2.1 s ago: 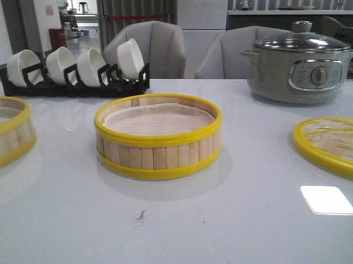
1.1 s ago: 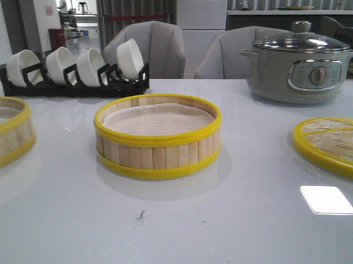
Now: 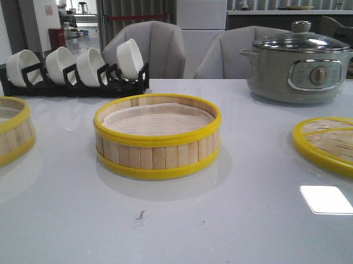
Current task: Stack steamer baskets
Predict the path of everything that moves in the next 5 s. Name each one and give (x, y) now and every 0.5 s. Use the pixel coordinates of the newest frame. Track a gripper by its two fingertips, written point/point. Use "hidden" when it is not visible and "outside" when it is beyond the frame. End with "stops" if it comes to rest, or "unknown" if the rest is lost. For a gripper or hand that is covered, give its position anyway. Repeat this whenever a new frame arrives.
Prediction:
bamboo steamer basket with yellow rims: (15, 131) (15, 131) (15, 131) (15, 130) (17, 123) (74, 72) (154, 76) (153, 88) (152, 97) (150, 102) (155, 103)
left gripper: outside outside (0, 96)/(25, 101) (5, 120)/(32, 125) (21, 108)/(31, 111) (118, 51)/(129, 55) (200, 55)/(212, 59) (200, 79)/(211, 83) (200, 94)/(211, 98) (201, 96)/(212, 100) (206, 100)/(217, 104)

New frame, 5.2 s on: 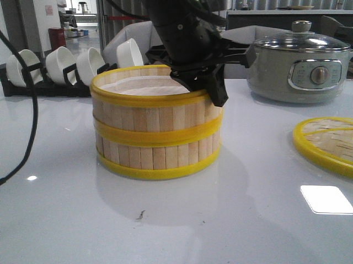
left gripper: (209, 102)/(220, 106) (207, 90)/(231, 94) (207, 83)/(238, 87) (201, 71)/(231, 75) (185, 39)/(209, 41) (172, 13)/(192, 13) outside outside outside outside outside

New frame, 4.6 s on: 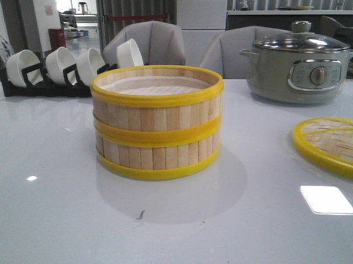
woven steamer lid with yellow rim: (328, 145) (328, 145) (328, 145) (328, 145) (328, 145) (328, 145) (328, 145) (328, 145) (326, 139) (309, 74) (258, 21)
right gripper: outside outside outside outside (352, 106)/(352, 106) (352, 119)/(352, 119) (352, 120)/(352, 120) (352, 126)/(352, 126) (350, 123)/(351, 123) (319, 53)/(329, 53) outside

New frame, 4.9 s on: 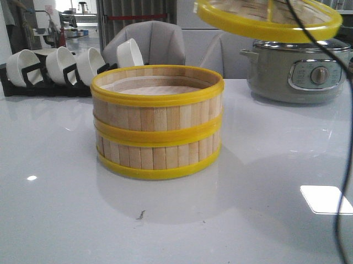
woven steamer lid with yellow rim: (269, 18) (178, 51) (158, 74) (156, 76) (157, 74) (157, 76) stops
right gripper: outside (154, 32)/(170, 32) (152, 49)/(168, 48) (150, 53)/(166, 52) (150, 52)/(166, 51) (150, 53)/(166, 52) (146, 53)/(171, 52) outside outside outside outside

